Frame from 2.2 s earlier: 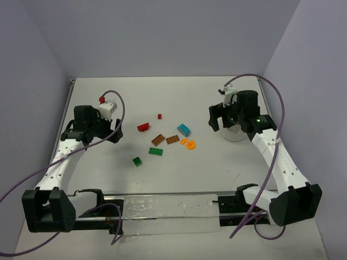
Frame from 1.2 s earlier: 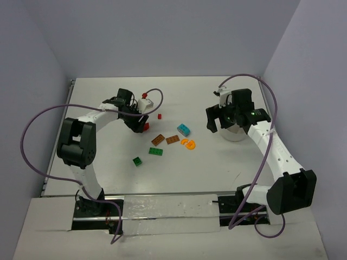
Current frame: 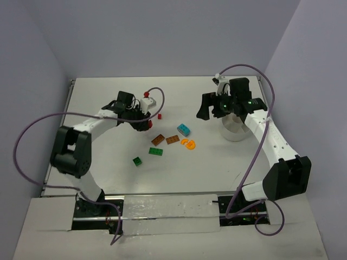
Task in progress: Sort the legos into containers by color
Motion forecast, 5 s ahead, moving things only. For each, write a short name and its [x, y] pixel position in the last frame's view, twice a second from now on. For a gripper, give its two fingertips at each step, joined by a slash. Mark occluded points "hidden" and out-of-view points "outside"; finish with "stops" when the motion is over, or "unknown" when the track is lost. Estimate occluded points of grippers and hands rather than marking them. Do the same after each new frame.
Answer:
large red lego piece: [146, 125] [154, 123] [161, 122] [165, 122] hidden [198, 113] [230, 119] [235, 124] [234, 125] [233, 128] [233, 131]
robot's left gripper: [146, 126]/[149, 128] [159, 118]/[161, 122] [162, 121]/[165, 125] [164, 122]/[167, 126] [163, 122]/[167, 128] [148, 111]/[161, 123] [145, 112]/[160, 122] [145, 111]/[160, 121] [144, 112]/[159, 121] [141, 111]/[156, 119] [144, 109]/[156, 115]
robot's right gripper: [197, 115]/[211, 112] [177, 113]/[188, 114] [166, 118]/[174, 120] [164, 118]/[169, 119] [165, 119]/[168, 120] [198, 109]/[203, 108] [232, 118]/[239, 119] [234, 121]/[241, 122] [233, 121]/[239, 123] [228, 121]/[242, 124] [223, 116]/[242, 120]

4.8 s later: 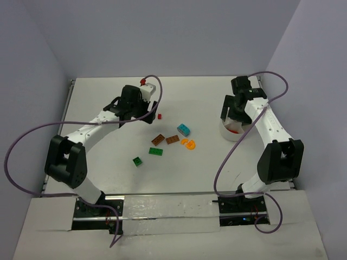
small red lego brick: [159, 116] [159, 116] hidden hidden hidden hidden [159, 120] [168, 124] [170, 133] [174, 137] [175, 138]
robot's left gripper: [140, 110]/[155, 117] [147, 112]/[159, 116] [153, 118]/[162, 120] [158, 118]/[164, 119] [158, 115]/[163, 116] [157, 115]/[163, 116] [155, 121]/[158, 122] [165, 122]/[166, 124] [169, 134]/[169, 136] [173, 137]/[173, 139] [175, 138]/[174, 140]
robot's right gripper: [226, 120]/[242, 124] [223, 112]/[242, 116] [221, 113]/[240, 116] [221, 112]/[240, 115] [220, 113]/[238, 116] [219, 114]/[237, 116] [211, 115]/[227, 117] [197, 119]/[204, 120] [183, 138]/[185, 131] [178, 138]/[180, 133] [176, 139]/[177, 135]

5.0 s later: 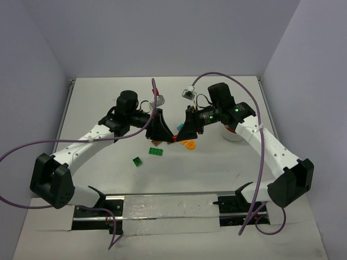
small red lego brick: [175, 138] [193, 136] [214, 133] [235, 131] hidden hidden hidden hidden hidden hidden hidden
robot's left gripper: [175, 138]/[174, 140] [175, 137]/[175, 139] [160, 113]/[170, 123] [140, 104]/[156, 109] [139, 106]/[155, 110] [139, 107]/[156, 111] [148, 109]/[161, 117] [174, 108]/[173, 124] [186, 120]/[180, 134] [187, 127]/[183, 135] [185, 130]/[183, 135]
robot's right gripper: [176, 139]/[177, 135] [175, 137]/[176, 135] [193, 130]/[194, 129] [233, 128]/[236, 128] [240, 126]/[243, 126] [238, 127]/[243, 127] [230, 125]/[246, 126] [227, 116]/[245, 118] [228, 119]/[246, 120] [228, 122]/[245, 122] [224, 125]/[241, 124]

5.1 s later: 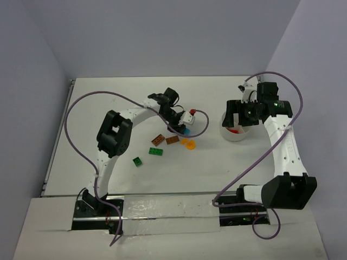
teal lego brick: [185, 131] [184, 121] [184, 126] [185, 129] [188, 130] [213, 126] [253, 127] [256, 121] [252, 121] [250, 121] [246, 127]
robot's left gripper: [185, 130]/[183, 135] [186, 118]/[185, 124] [187, 125]/[185, 129] [190, 128]/[188, 132] [190, 129]/[188, 132] [167, 108]/[173, 116] [147, 101]/[161, 106] stops
robot's right gripper: [223, 125]/[239, 123] [208, 125]/[218, 121] [195, 130]/[201, 124] [190, 131]/[194, 128] [190, 132]/[192, 130] [215, 128]/[220, 126] [252, 127]/[259, 128] [253, 120]/[260, 122] [249, 119]/[255, 121] [247, 120]/[254, 122] [239, 119]/[256, 124]

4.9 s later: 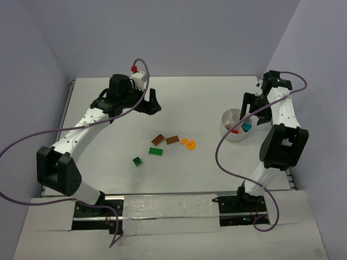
long green lego brick: [156, 152] [156, 152] [156, 152] [156, 152] [156, 152] [157, 152] [159, 153] [161, 160] [161, 162] [161, 161] hidden
robot's left gripper: [147, 103]/[161, 108] [143, 107]/[157, 114] [144, 122]/[155, 134] [150, 136]/[155, 148] [149, 148]/[150, 160] [153, 146]/[152, 157] [156, 147]/[155, 156] [156, 155]/[154, 167] [159, 149]/[156, 164] [163, 159]/[161, 166] [169, 149]/[168, 154]
robot's right gripper: [241, 119]/[257, 124] [239, 110]/[257, 113] [228, 120]/[246, 114] [219, 122]/[236, 114] [218, 125]/[234, 118] [217, 122]/[233, 116] stops

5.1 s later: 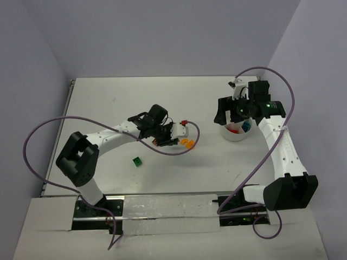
long green lego brick: hidden [183, 111] [191, 112] hidden [216, 95] [239, 103] [248, 108] [245, 110] [236, 112] stops
robot's left gripper: [172, 139]/[173, 145] [181, 108]/[184, 114] [190, 109]/[193, 115] [196, 110]/[199, 116] [186, 100]/[197, 116] [165, 96]/[178, 108] [157, 97]/[170, 106] [153, 99]/[166, 109] [139, 123]/[148, 135] [137, 149]/[134, 165] [138, 152]/[134, 168]
robot's right gripper: [215, 120]/[230, 116] [205, 113]/[213, 112] [198, 112]/[206, 112] [195, 112]/[200, 112] [211, 99]/[213, 99] [246, 102]/[248, 101] [248, 108]/[250, 107] [245, 108]/[247, 107] [239, 110]/[247, 106] [232, 97]/[245, 90] [232, 96]/[246, 90]

